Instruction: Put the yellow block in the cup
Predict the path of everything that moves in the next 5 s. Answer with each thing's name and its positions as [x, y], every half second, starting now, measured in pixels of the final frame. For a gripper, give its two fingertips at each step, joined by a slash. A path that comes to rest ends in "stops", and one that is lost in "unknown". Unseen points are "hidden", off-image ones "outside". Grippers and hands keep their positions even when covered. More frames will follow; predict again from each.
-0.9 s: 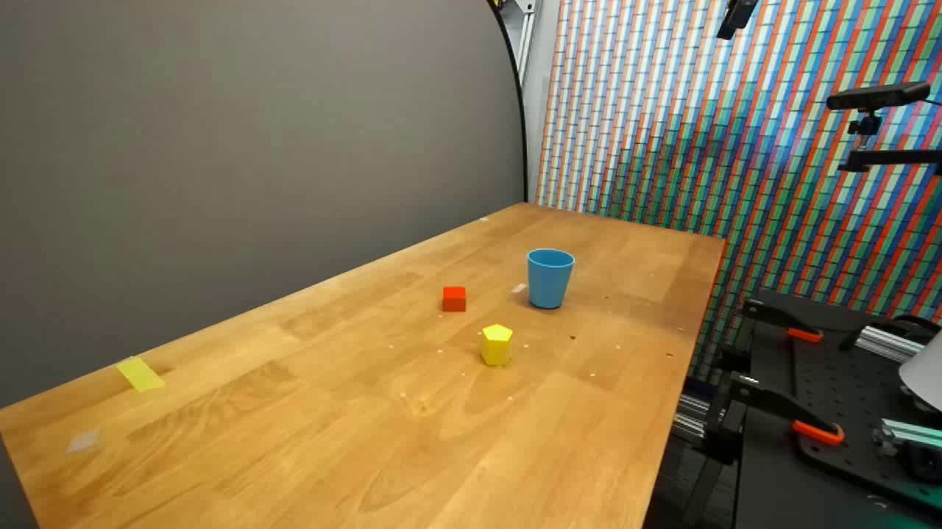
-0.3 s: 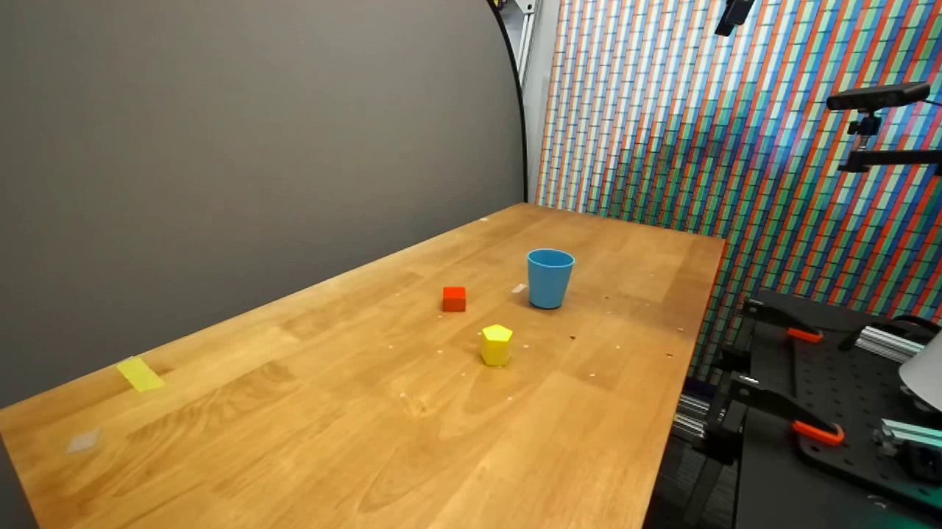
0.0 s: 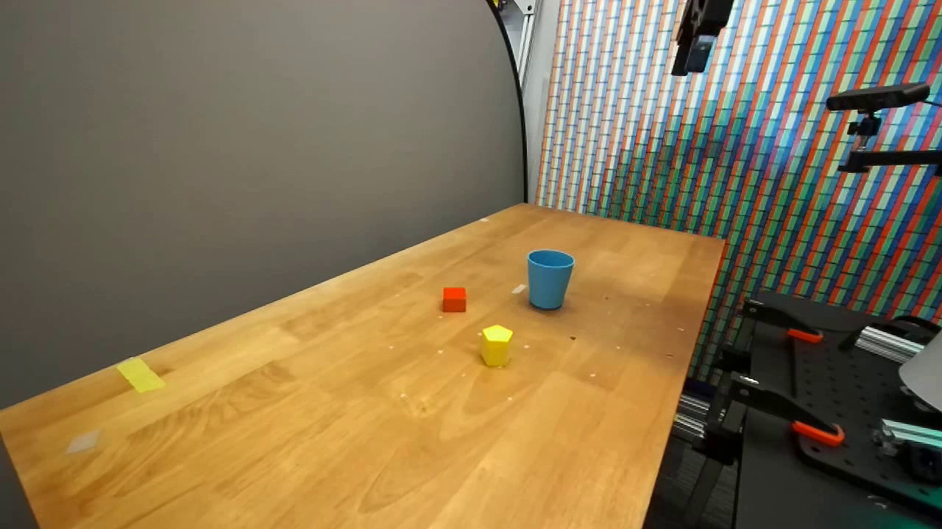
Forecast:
yellow block: [496, 345] [496, 345] [496, 345] [496, 345] [496, 345] [491, 337] [500, 246] [537, 209] [563, 205] [562, 209] hidden
gripper: [680, 74]/[694, 71] [603, 173]/[625, 189] [548, 256]/[569, 280] [516, 311]/[537, 341] [488, 327]/[507, 362] [486, 337]/[494, 355] [489, 254]/[492, 269] [554, 195]/[554, 208] [563, 211]/[564, 222] [563, 218]/[564, 227] [559, 220]/[561, 230]

